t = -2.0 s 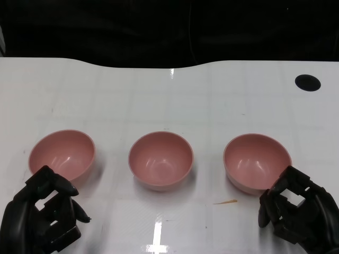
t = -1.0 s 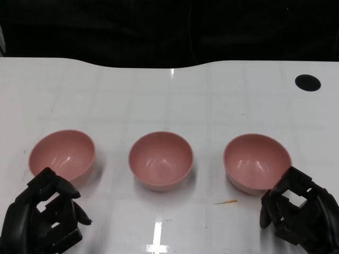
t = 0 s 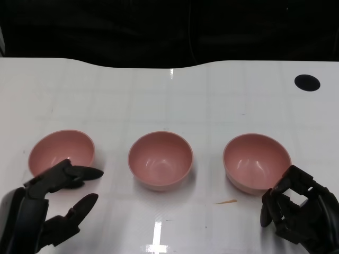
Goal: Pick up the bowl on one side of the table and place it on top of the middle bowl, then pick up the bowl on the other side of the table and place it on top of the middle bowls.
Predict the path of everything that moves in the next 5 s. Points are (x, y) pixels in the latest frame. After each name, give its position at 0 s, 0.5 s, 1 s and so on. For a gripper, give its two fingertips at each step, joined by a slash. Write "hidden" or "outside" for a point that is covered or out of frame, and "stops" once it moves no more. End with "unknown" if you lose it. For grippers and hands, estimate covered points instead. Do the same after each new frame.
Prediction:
pink bowl: (63, 159) (63, 159) (63, 159) (63, 159) (61, 159) (54, 157) (53, 154) (63, 150) (77, 145) (90, 139) (96, 137)
pink bowl: (257, 164) (257, 164) (257, 164) (256, 163) (256, 162) (256, 162) (255, 156) (253, 152) stops
left gripper: (97, 195)/(103, 173) (74, 195)/(73, 134) (72, 195)/(72, 132) (80, 198)/(78, 142) (73, 195)/(76, 149) (59, 193)/(65, 155) (56, 189)/(63, 158) (62, 184)/(73, 151) (71, 179)/(86, 140) (79, 174)/(99, 130) (82, 173)/(105, 126)
right gripper: (264, 226)/(271, 197) (262, 225)/(269, 196) (260, 224)/(267, 195) (259, 224)/(267, 194) (253, 223)/(261, 194) (250, 224)/(258, 194) (247, 217)/(255, 189) (246, 215)/(254, 188) (247, 219)/(255, 191) (248, 223)/(256, 194) (247, 228)/(256, 196)

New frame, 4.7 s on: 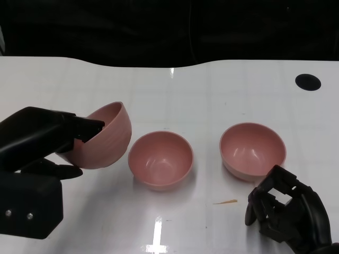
pink bowl: (95, 137) (96, 137) (97, 137) (101, 137) (109, 134) (122, 132) (135, 134) (149, 137) (156, 138) (160, 140) (163, 141)
left gripper: (83, 173)/(104, 125) (81, 173)/(106, 126) (80, 173)/(108, 127) (80, 171)/(112, 128) (84, 166)/(123, 126) (92, 159)/(140, 128) (102, 161)/(153, 135) (115, 161)/(159, 142) (120, 162)/(163, 146) (125, 162)/(167, 147) (129, 160)/(169, 148)
right gripper: (248, 225)/(256, 195) (246, 230)/(256, 196) (243, 235)/(256, 196) (241, 239)/(254, 197) (238, 240)/(251, 199) (237, 243)/(249, 200) (233, 244)/(245, 201) (230, 243)/(243, 201) (229, 244)/(242, 202) (226, 245)/(238, 203) (221, 247)/(233, 205)

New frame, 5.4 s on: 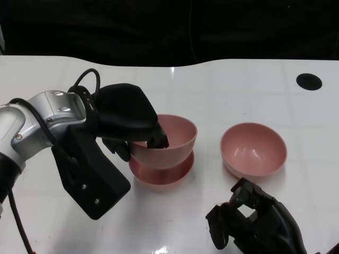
pink bowl: (163, 141) (162, 142) (161, 144) (159, 147) (161, 151) (160, 156) stops
left gripper: (128, 160)/(167, 148) (128, 163)/(167, 150) (127, 166)/(166, 153) (126, 168)/(163, 156) (126, 169)/(162, 158) (129, 170)/(160, 162) (131, 172)/(157, 166) (131, 173)/(156, 167) (132, 175)/(155, 169) (120, 172)/(143, 162) (108, 170)/(131, 155)

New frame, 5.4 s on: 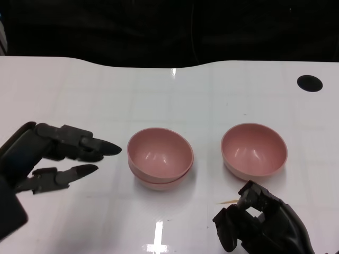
left gripper: (98, 168)/(121, 150) (95, 199)/(103, 177) (92, 230)/(86, 204) (89, 246)/(81, 218) (89, 245)/(85, 219) (89, 240)/(85, 215) (90, 237)/(86, 212) stops
right gripper: (229, 251)/(242, 207) (238, 248)/(251, 208) (247, 246)/(260, 208) (257, 235)/(271, 206) (270, 199)/(266, 185) (262, 184)/(242, 142) (248, 186)/(225, 128) (244, 187)/(223, 137) (244, 189)/(224, 141) (245, 193)/(226, 148) (245, 197)/(228, 154)

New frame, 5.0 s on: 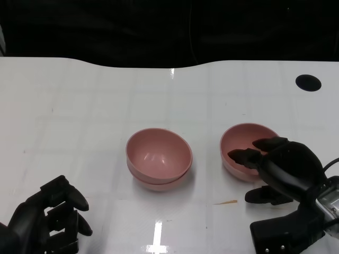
pink bowl: (253, 152) (252, 152) (250, 147) (244, 127) (215, 101) (169, 113) (164, 128) (165, 137) (162, 143) (161, 149) (161, 153)
left gripper: (91, 234)/(87, 210) (91, 234)/(87, 210) (91, 235)/(88, 210) (92, 235)/(90, 211) (92, 234)/(91, 210) (94, 232)/(94, 209) (97, 233)/(96, 209) (98, 233)/(97, 209) stops
right gripper: (245, 197)/(228, 154) (241, 191)/(228, 160) (241, 182)/(233, 161) (236, 163)/(233, 142) (215, 140)/(210, 118) (179, 154)/(169, 133) (176, 165)/(166, 146) (176, 171)/(166, 153) (174, 179)/(164, 162) (172, 182)/(154, 160) (169, 183)/(139, 151)

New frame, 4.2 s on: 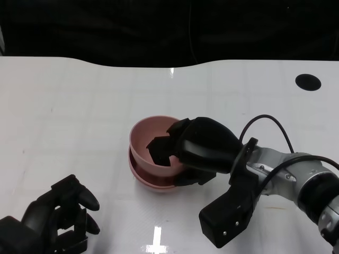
pink bowl: (162, 146) (161, 150) (161, 154) (161, 154) (161, 153) stops
left gripper: (99, 233)/(98, 210) (99, 233)/(99, 209) (99, 233)/(100, 209) (99, 233)/(100, 208) (99, 233)/(100, 208) (100, 232)/(101, 208) (99, 232)/(100, 208) (97, 227)/(96, 204) (92, 217)/(85, 195) (87, 211)/(74, 189) (85, 209)/(68, 186)
right gripper: (174, 182)/(163, 165) (171, 183)/(148, 156) (167, 183)/(134, 148) (168, 184)/(130, 137) (171, 186)/(135, 140) (176, 190)/(140, 143) (181, 186)/(144, 136) (203, 178)/(178, 120) (233, 166)/(240, 126) (253, 182)/(276, 161) (271, 214)/(284, 172)

